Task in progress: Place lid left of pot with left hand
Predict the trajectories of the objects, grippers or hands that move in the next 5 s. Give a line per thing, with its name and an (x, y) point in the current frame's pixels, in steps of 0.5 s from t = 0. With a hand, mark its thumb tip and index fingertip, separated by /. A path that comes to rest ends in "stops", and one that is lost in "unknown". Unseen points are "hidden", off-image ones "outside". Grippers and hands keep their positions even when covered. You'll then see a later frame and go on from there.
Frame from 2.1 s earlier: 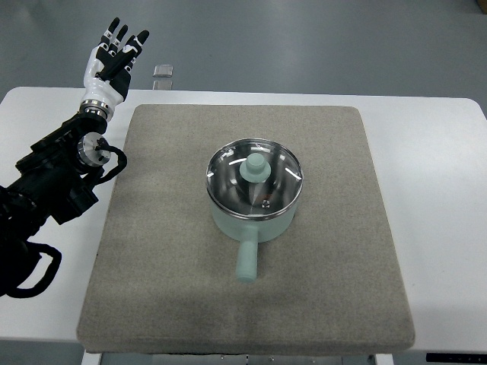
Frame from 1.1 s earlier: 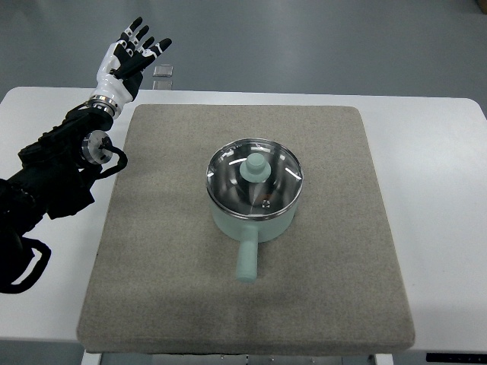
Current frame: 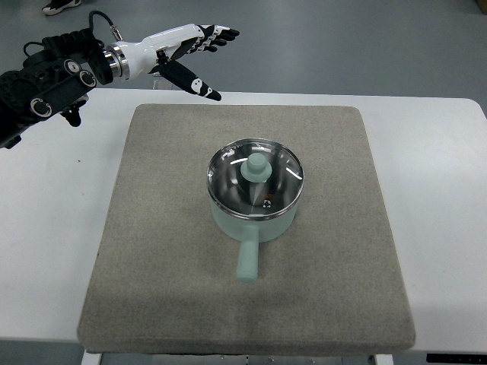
white and black robot hand: (219, 98)/(238, 33) (226, 126)/(280, 72) (221, 149)/(287, 118) (216, 145)/(289, 126) (226, 163)/(299, 148) (224, 169)/(296, 159) (225, 168)/(296, 161) (228, 170)/(298, 164) (230, 171)/(293, 167) (234, 170)/(287, 168) (242, 169)/(290, 167)

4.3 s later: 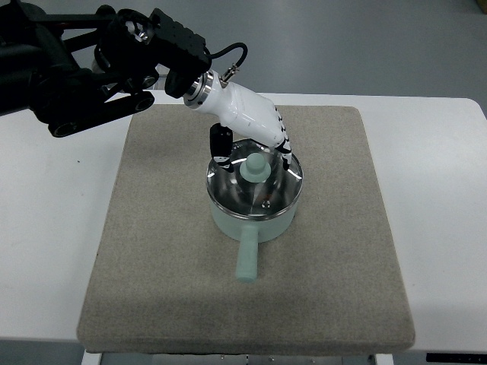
glass lid with mint green knob: (255, 178) (255, 178) (256, 178) (256, 179) (257, 177) (259, 174) (260, 171) (254, 165) (201, 141) (165, 138) (142, 148)
white and black robot hand: (231, 170)/(286, 169) (239, 169)/(289, 167) (243, 169)/(286, 168) (246, 169)/(277, 170) (249, 166)/(275, 168) (251, 163)/(275, 163) (252, 159)/(275, 159) (246, 154)/(269, 153) (194, 131)/(215, 127) (157, 128)/(178, 123) (132, 139)/(153, 133)

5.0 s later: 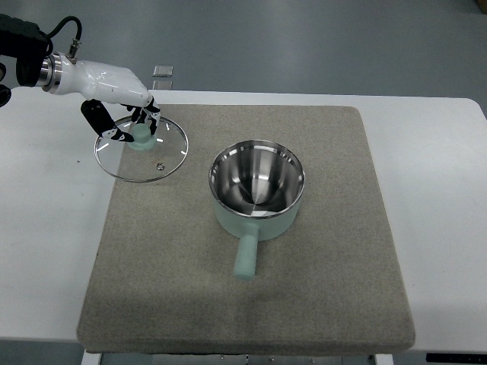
glass lid with mint green knob: (142, 148) (149, 163) (151, 173) (154, 172) (154, 177) stops
white and black robot hand: (132, 139)/(153, 133) (140, 155)/(159, 149) (141, 166)/(159, 158) (145, 167)/(163, 158) (142, 169)/(163, 159) (145, 150)/(165, 128) (151, 118)/(167, 76) (168, 85)/(172, 27) (167, 57)/(156, 14) (160, 30)/(138, 6) (157, 16)/(129, 2)

